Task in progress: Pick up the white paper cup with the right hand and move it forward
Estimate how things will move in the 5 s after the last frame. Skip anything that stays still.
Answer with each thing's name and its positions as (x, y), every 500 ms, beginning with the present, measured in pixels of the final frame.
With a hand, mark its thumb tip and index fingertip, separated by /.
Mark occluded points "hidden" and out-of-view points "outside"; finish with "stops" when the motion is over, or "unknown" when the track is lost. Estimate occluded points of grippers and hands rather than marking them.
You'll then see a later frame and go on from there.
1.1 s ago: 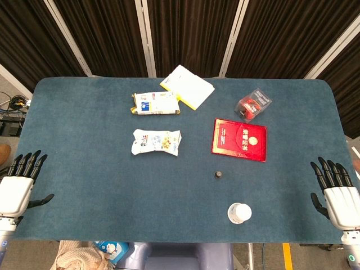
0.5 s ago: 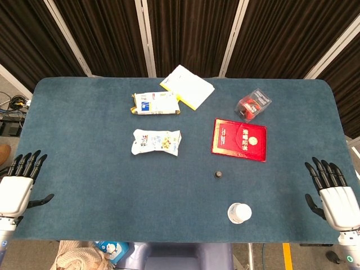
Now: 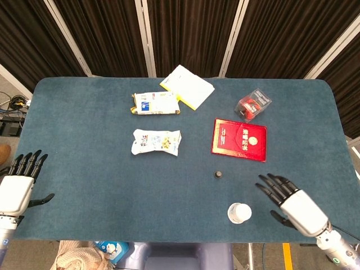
white paper cup: (240, 213) (240, 213) (240, 213) (240, 211) (240, 209) (237, 188) (229, 178) (223, 174) (219, 170) stops
right robot hand: (271, 211)/(256, 184) (258, 226)/(235, 202) (254, 227)/(232, 202) (251, 223)/(233, 202) (248, 218)/(235, 203) (245, 197)/(235, 182) (236, 188)/(227, 173) (231, 185)/(221, 167) (229, 184)/(215, 160) (250, 183)/(238, 158) (302, 191)/(299, 160)

